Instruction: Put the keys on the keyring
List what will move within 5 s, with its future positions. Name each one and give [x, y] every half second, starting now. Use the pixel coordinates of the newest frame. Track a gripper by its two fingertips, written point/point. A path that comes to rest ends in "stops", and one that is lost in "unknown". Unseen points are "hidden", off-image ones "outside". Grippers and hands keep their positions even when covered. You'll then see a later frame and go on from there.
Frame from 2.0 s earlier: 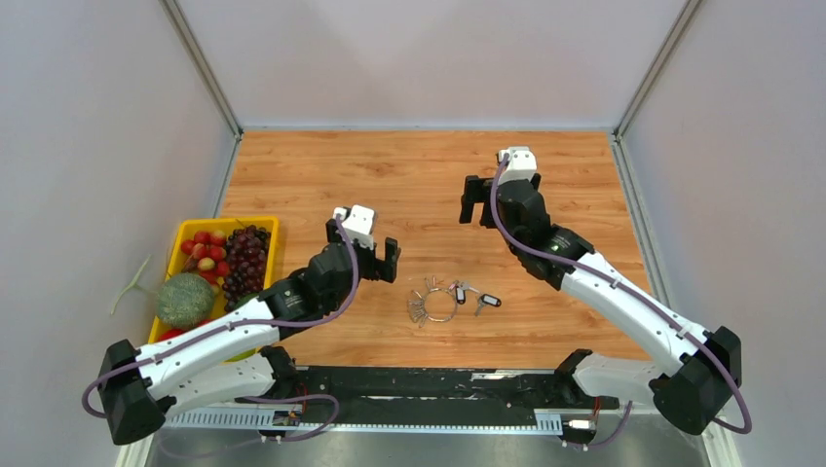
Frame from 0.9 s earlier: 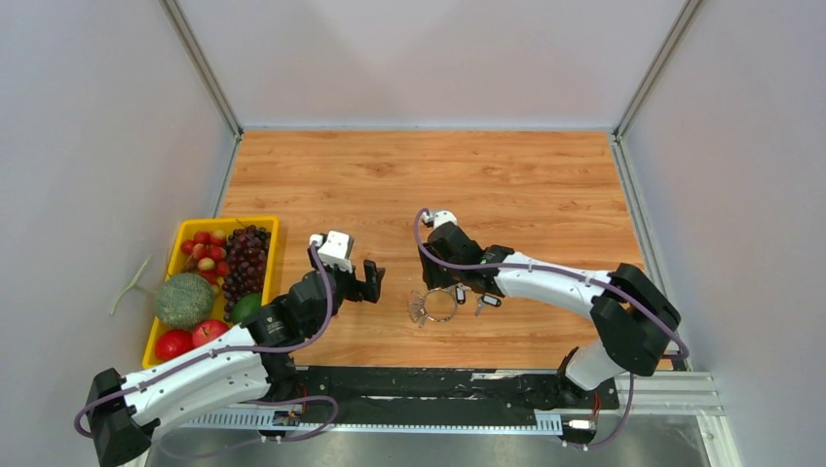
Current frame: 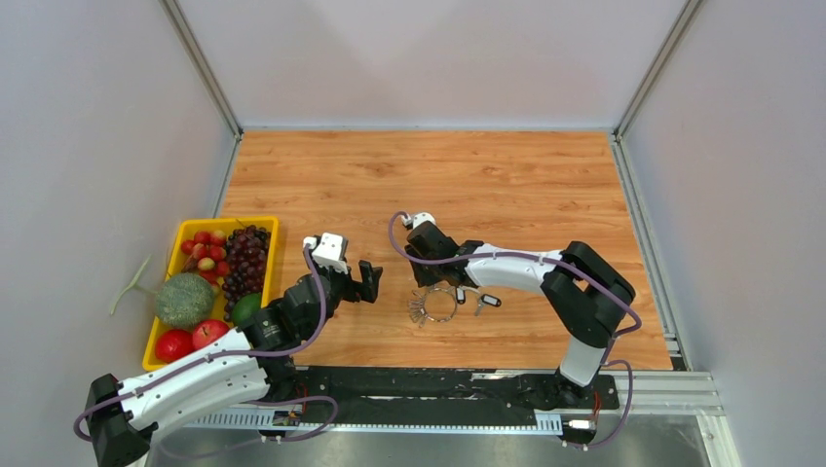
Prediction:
large metal keyring with clips: [434, 303] [434, 303] [434, 303] [434, 303] [420, 273] [419, 266] [420, 283] [410, 276] [403, 287] [403, 290] [401, 267]
robot's left gripper: [345, 258]/[379, 266] [345, 258]/[380, 266] [345, 258]/[380, 266] [345, 258]/[379, 266] [353, 257]/[385, 267] [369, 250]/[396, 267] [385, 240]/[409, 258] [395, 248]/[407, 282] [395, 257]/[402, 290] [392, 245]/[405, 280] [389, 235]/[408, 264]
robot's right gripper: [417, 277]/[424, 273] [419, 276]/[426, 273] [422, 278]/[428, 276] [426, 276]/[426, 276] [418, 252]/[418, 252] [421, 245]/[421, 245] [409, 243]/[409, 243] [406, 245]/[406, 245] [398, 254]/[398, 254] [393, 251]/[393, 251] [395, 238]/[395, 238]

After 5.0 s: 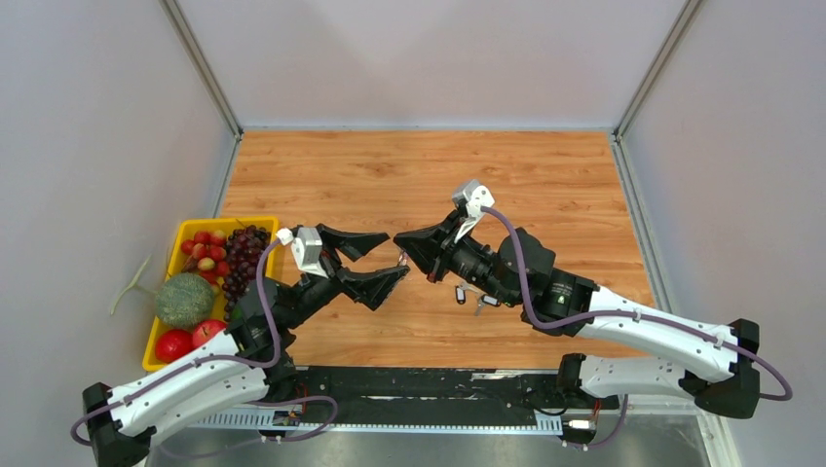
large metal keyring with clips: [401, 267] [401, 262] [399, 264] [397, 271] [396, 273] [394, 286] [391, 294] [388, 290] [389, 290] [390, 287] [392, 279]
robot's left gripper: [388, 235]/[407, 264] [395, 236]/[413, 260] [398, 235]/[412, 253] [407, 247]/[408, 247] [405, 247]/[405, 247] [404, 263]/[404, 263] [402, 271]/[402, 271] [397, 268]/[397, 268] [396, 268]/[396, 268] [391, 262]/[397, 274] [390, 255]/[401, 274]
robot's right gripper: [395, 238]/[395, 238] [396, 237]/[396, 237] [393, 238]/[393, 238] [392, 236]/[392, 236] [391, 241]/[400, 234] [393, 251]/[401, 242] [381, 259]/[386, 253] [382, 258]/[385, 254] [383, 256]/[384, 256] [383, 255]/[383, 255] [391, 247]/[391, 247]

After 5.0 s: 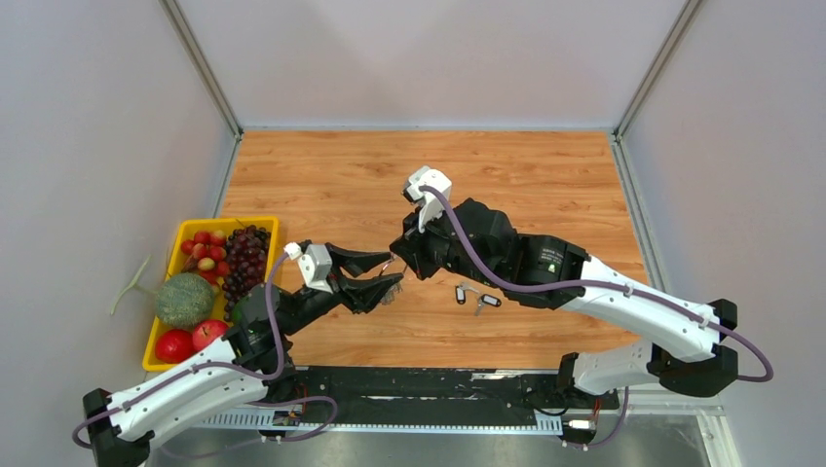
robot's left gripper: [391, 254]/[402, 272] [395, 248]/[406, 267] [397, 242]/[409, 263] [401, 241]/[411, 257] [401, 242]/[409, 254] [400, 241]/[408, 253] [395, 240]/[404, 253] [396, 242]/[404, 253] [397, 245]/[397, 245] [399, 243]/[399, 243] [399, 240]/[405, 249]

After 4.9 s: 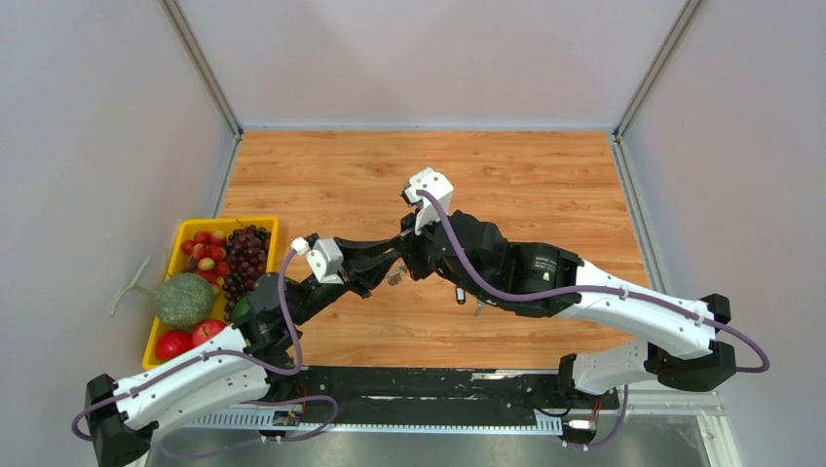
large metal keyring with clips: [398, 267] [397, 267] [395, 267] [395, 267] [395, 267] [394, 265] [392, 266] [382, 258] [372, 251] [361, 248] [360, 249]
robot's left gripper: [399, 240]/[404, 247] [394, 238]/[402, 248] [390, 237]/[397, 247] [393, 238]/[400, 247] [389, 238]/[395, 246] [392, 240]/[396, 244] [390, 245]/[390, 245] [381, 238]/[381, 238] [368, 228]/[368, 228] [357, 227]/[357, 227] [357, 227]/[357, 227]
robot's right gripper: [393, 241]/[393, 241] [391, 241]/[391, 241] [392, 240]/[392, 240] [392, 240]/[392, 240] [392, 240]/[392, 240] [392, 239]/[392, 239] [390, 241]/[390, 241] [383, 243]/[393, 236] [403, 244]/[421, 234] [455, 262]/[474, 258] [474, 288]/[490, 287]

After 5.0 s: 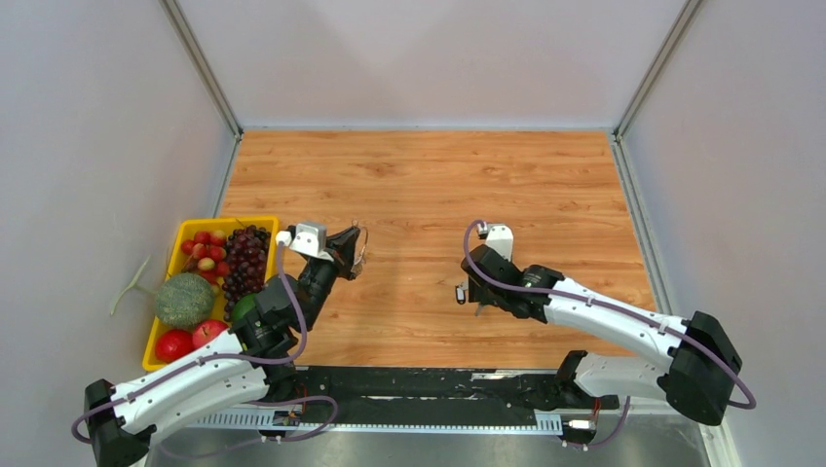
robot's right gripper: [473, 288]/[490, 287] [470, 291]/[484, 293] [465, 289]/[478, 293] [450, 283]/[464, 288] [443, 278]/[457, 284] [445, 277]/[458, 283] [444, 269]/[458, 272] [446, 286]/[459, 290] [452, 283]/[464, 288] [452, 283]/[460, 287] [454, 280]/[454, 280]

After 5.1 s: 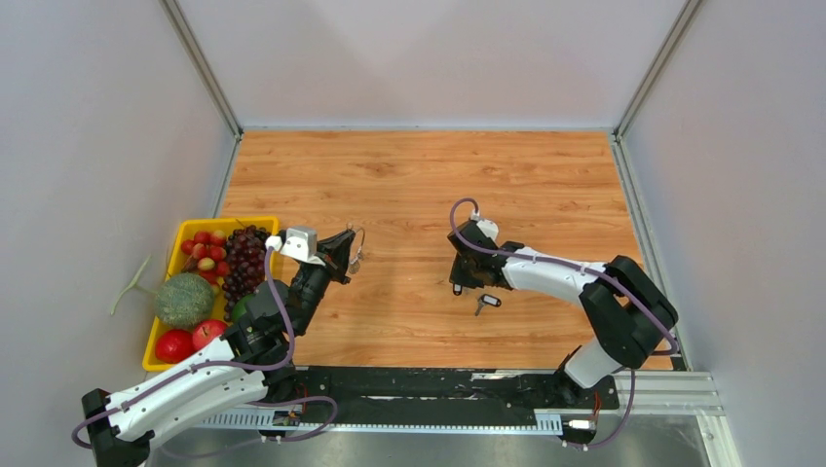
large metal keyring with clips: [355, 250] [356, 250] [357, 250] [357, 250] [357, 250] [357, 250] [357, 250] [357, 250] [366, 254] [389, 270] [398, 279]
key with black tag: [460, 285] [460, 285] [460, 285] [460, 285] [460, 285] [460, 285] [460, 284] hidden [430, 282] [411, 292] [392, 295]
robot's left gripper: [352, 230]/[352, 230] [353, 231]/[353, 231] [354, 231]/[354, 231] [354, 231]/[354, 231] [354, 231]/[354, 231] [354, 231]/[354, 231] [354, 231]/[354, 231] [353, 231]/[353, 231] [363, 235]/[363, 235] [385, 252]/[385, 252] [393, 267]/[393, 267]
robot's right gripper: [453, 280]/[453, 280] [446, 272]/[462, 275] [454, 262]/[470, 257] [450, 269]/[461, 258] [450, 278]/[458, 267] [453, 278]/[459, 271] [458, 277]/[459, 276] [455, 271]/[455, 271] [431, 276]/[431, 276] [414, 288]/[414, 288] [396, 285]/[396, 285]

